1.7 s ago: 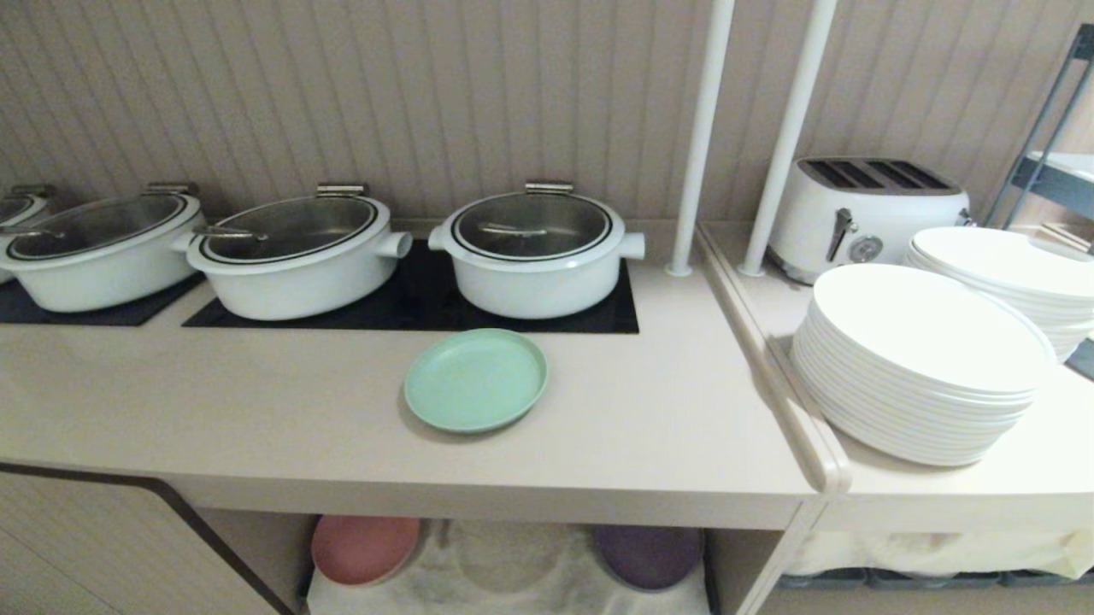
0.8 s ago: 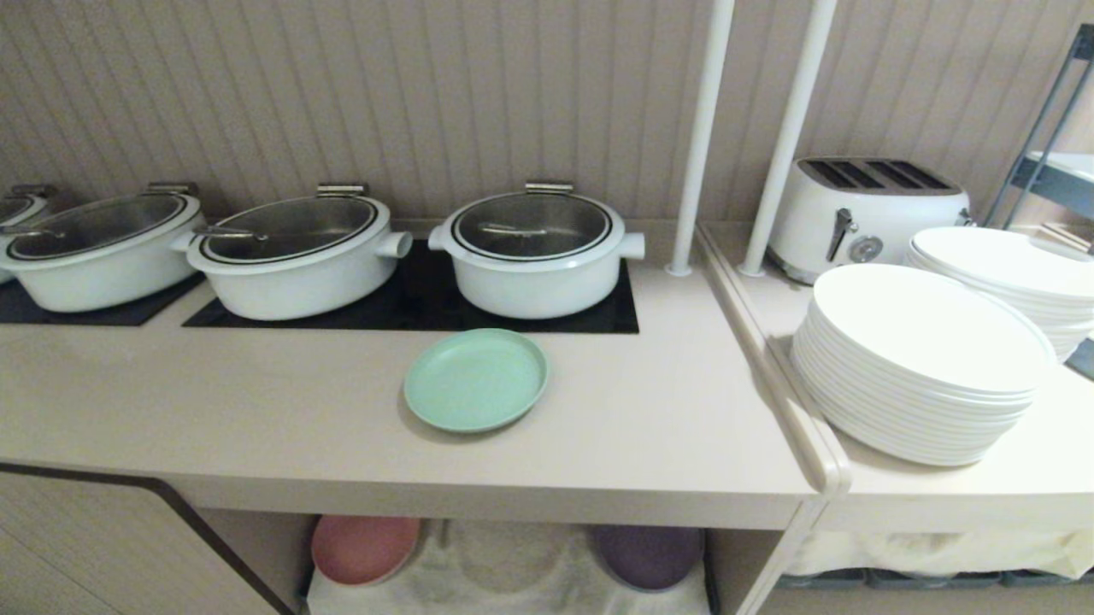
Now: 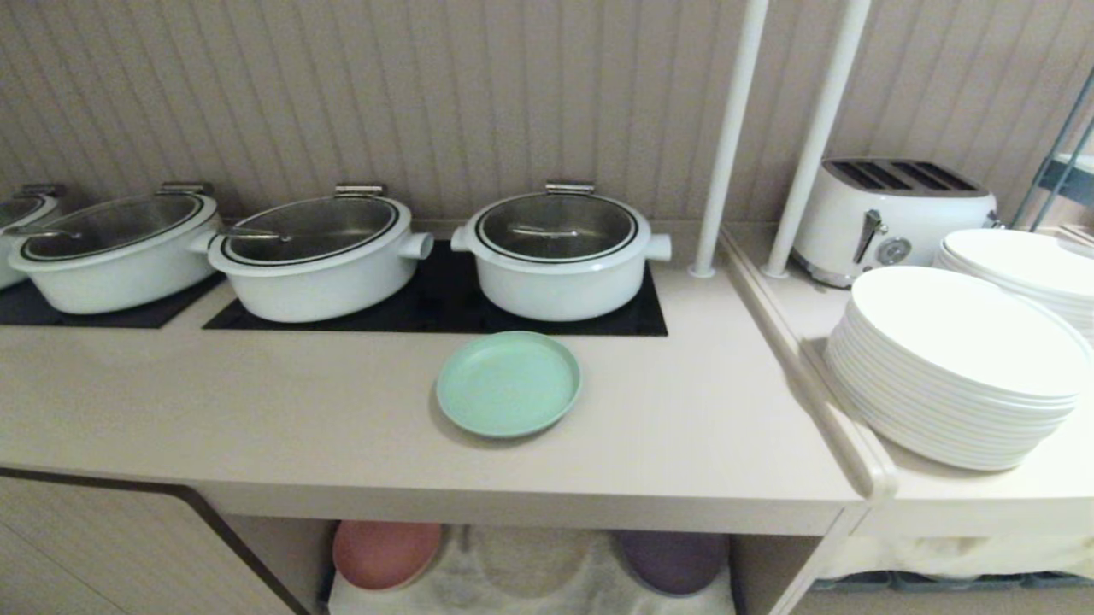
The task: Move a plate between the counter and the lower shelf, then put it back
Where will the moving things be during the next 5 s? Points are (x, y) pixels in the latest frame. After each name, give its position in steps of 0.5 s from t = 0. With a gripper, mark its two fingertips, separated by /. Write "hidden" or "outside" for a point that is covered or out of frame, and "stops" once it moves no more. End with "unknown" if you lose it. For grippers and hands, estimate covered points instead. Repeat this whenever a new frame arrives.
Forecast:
green plate: (508, 384) (580, 384) (653, 385) (690, 383) (697, 382) stops
robot's right gripper: outside outside outside outside outside outside outside outside (1005, 414)/(1010, 413) (891, 324)/(895, 323) (822, 379)/(825, 378)

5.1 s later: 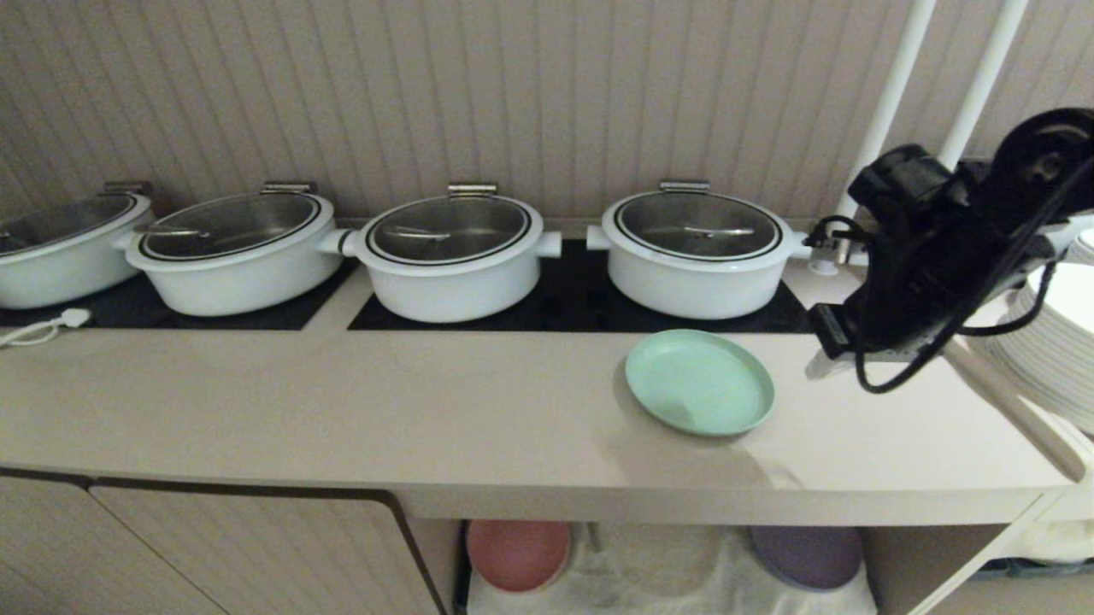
green plate: (699, 383) (699, 383) (699, 383) (699, 383) (697, 383) (694, 383) (694, 384) (698, 389) (702, 393) (716, 402) (735, 411)
robot's right gripper: (812, 378)/(815, 378) (764, 386)/(785, 385) (753, 388)/(804, 387) (740, 384)/(800, 384) (735, 388)/(800, 382) (726, 391)/(792, 385) (742, 391)/(776, 387) (757, 387)/(764, 386) (765, 387)/(771, 386) (786, 390)/(791, 390) (814, 401)/(819, 402)

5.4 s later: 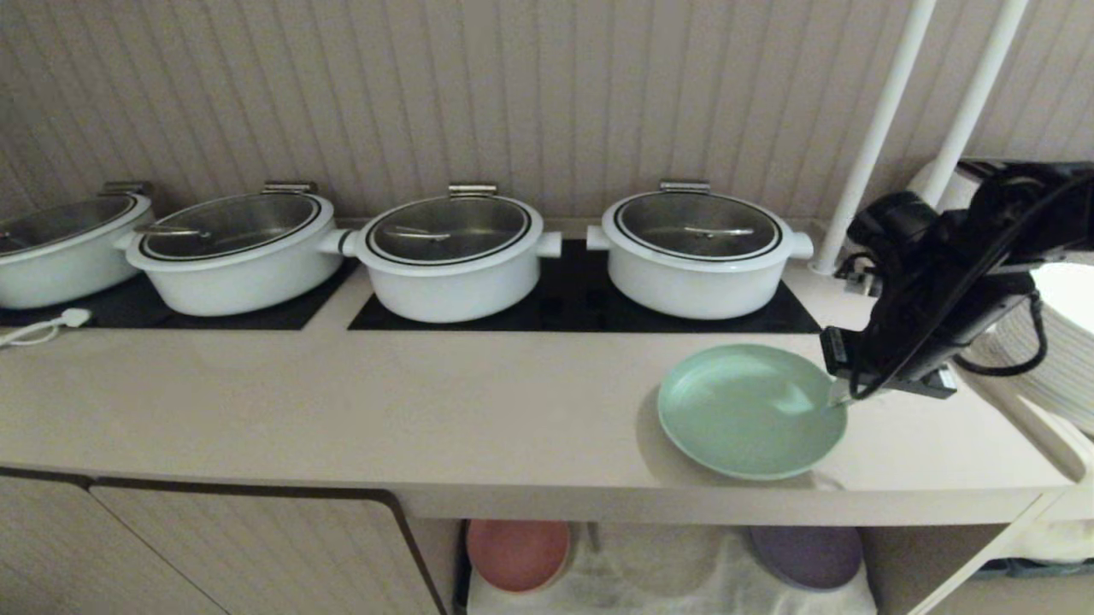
green plate: (752, 410) (785, 409) (835, 451) (874, 513) (904, 566) (909, 558) (942, 598) (979, 613) (1007, 613) (1007, 613) (987, 613)
robot's right gripper: (835, 402)/(841, 403) (875, 400)/(880, 401) (942, 442)/(948, 444) (1005, 526)/(1012, 528) (1043, 584)/(1050, 587) (1043, 576)/(1050, 579) outside outside outside outside outside

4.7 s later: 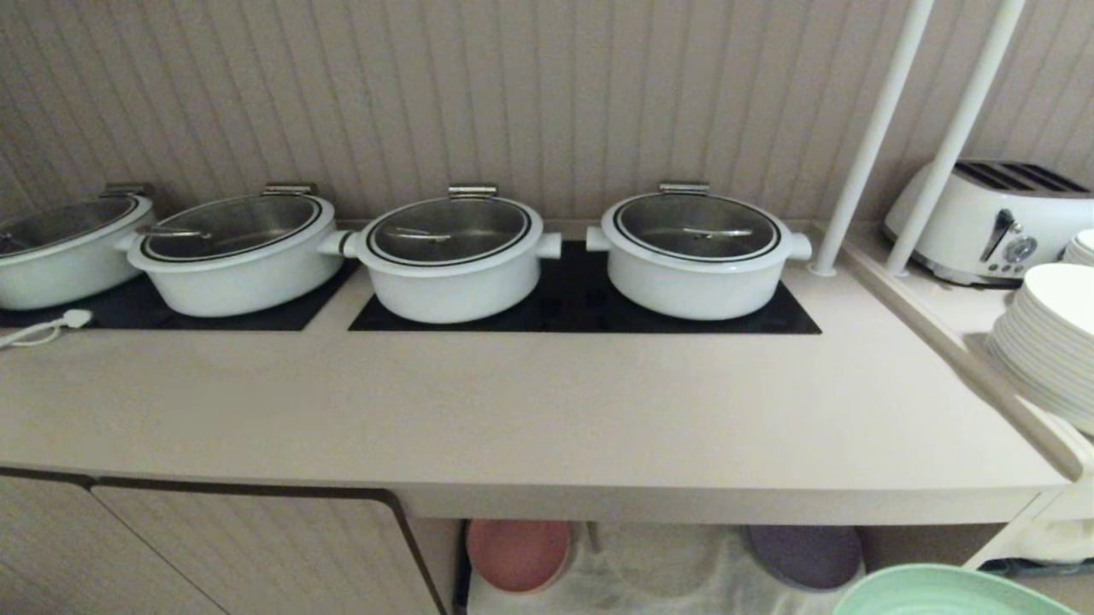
green plate: (1002, 613) (979, 613) (966, 613) stops

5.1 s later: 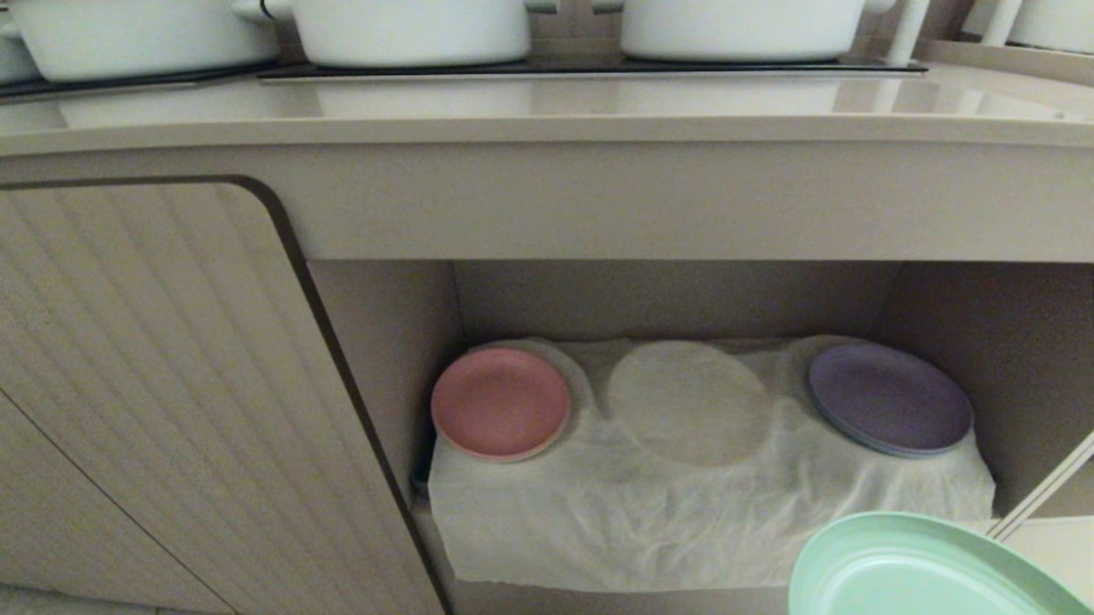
green plate: (959, 613) (959, 613) (959, 613) (944, 613) (907, 590) (860, 567) (818, 548) (785, 523) (761, 494) (744, 456) (734, 426)
robot's right gripper: outside outside outside outside outside (970, 575)/(977, 578) (923, 568)/(929, 571) (880, 546)/(884, 549) (851, 513)/(855, 516) (817, 472)/(821, 475) (810, 449)/(813, 451)

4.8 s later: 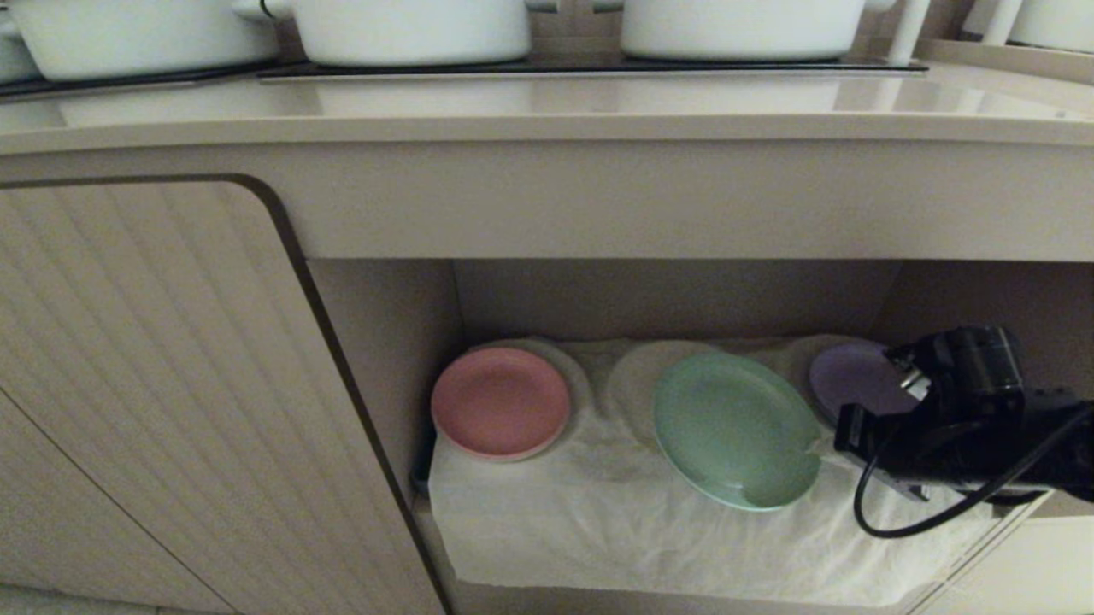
green plate: (737, 430) (730, 419) (722, 409) (714, 405) (703, 405) stops
robot's right gripper: (812, 453)/(815, 456) (800, 441)/(803, 443) (787, 440)/(791, 443) (778, 431)/(781, 433) (769, 432)/(772, 435) (767, 433)/(771, 435) (767, 432)/(770, 434) (765, 427)/(768, 430) stops

